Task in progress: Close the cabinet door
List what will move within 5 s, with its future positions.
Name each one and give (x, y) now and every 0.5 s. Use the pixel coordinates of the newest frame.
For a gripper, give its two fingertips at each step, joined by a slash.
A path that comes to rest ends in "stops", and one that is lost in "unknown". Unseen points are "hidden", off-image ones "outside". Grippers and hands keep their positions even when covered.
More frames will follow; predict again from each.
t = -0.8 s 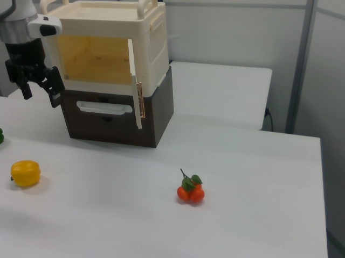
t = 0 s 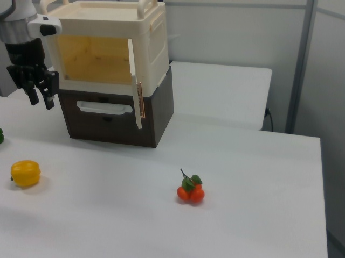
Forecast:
cream cabinet door with copper handle: (135, 81) (135, 81) (135, 81) (135, 81) (135, 81) (135, 81) (109, 78) (97, 74) (95, 67) (94, 63) (95, 61)
gripper: (51, 108)/(36, 104) (43, 105)/(43, 105) (65, 72)/(64, 72) (134, 34)/(134, 34) (168, 64)/(168, 64) (158, 83)/(158, 83) (123, 87)/(123, 87) (95, 77)/(95, 76) (101, 59)/(101, 59) (105, 51)/(105, 51) (105, 53)/(105, 53)

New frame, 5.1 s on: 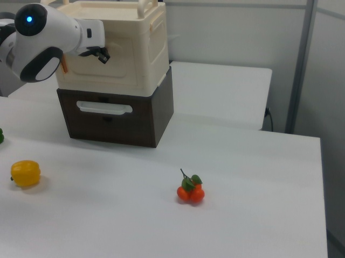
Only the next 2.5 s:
gripper: (105, 53)/(105, 53) (93, 56)/(91, 55) (73, 82)/(60, 72) (50, 104)/(24, 89) (33, 105)/(9, 91) (29, 107)/(7, 98)

